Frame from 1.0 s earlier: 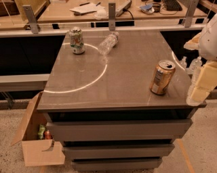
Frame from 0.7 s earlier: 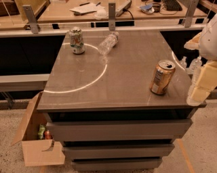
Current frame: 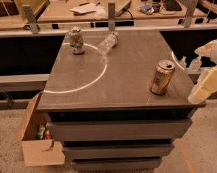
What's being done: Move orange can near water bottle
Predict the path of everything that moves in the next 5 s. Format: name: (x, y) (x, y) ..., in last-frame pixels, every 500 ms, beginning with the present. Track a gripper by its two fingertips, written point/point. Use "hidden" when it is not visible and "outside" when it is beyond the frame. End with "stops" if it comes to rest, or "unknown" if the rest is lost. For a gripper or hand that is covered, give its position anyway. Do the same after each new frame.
orange can: (162, 77) (162, 77) (162, 77) (162, 77) (161, 74) (158, 70) (155, 66) (150, 52) (143, 39) (133, 35) (125, 38)
robot gripper: (191, 100)/(196, 52) (187, 100)/(198, 60) (181, 98)/(195, 64) (171, 97)/(182, 63) (163, 89)/(173, 61) (155, 79)/(166, 58) (147, 69)/(159, 55) (141, 54)/(152, 42) (134, 40)/(145, 29) (125, 36)/(135, 26) (118, 38)/(128, 29)

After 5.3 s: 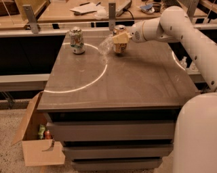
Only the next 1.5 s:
robot gripper: (113, 40)/(123, 31) (113, 41)/(123, 33) (114, 46)/(124, 33) (115, 50)/(125, 33)

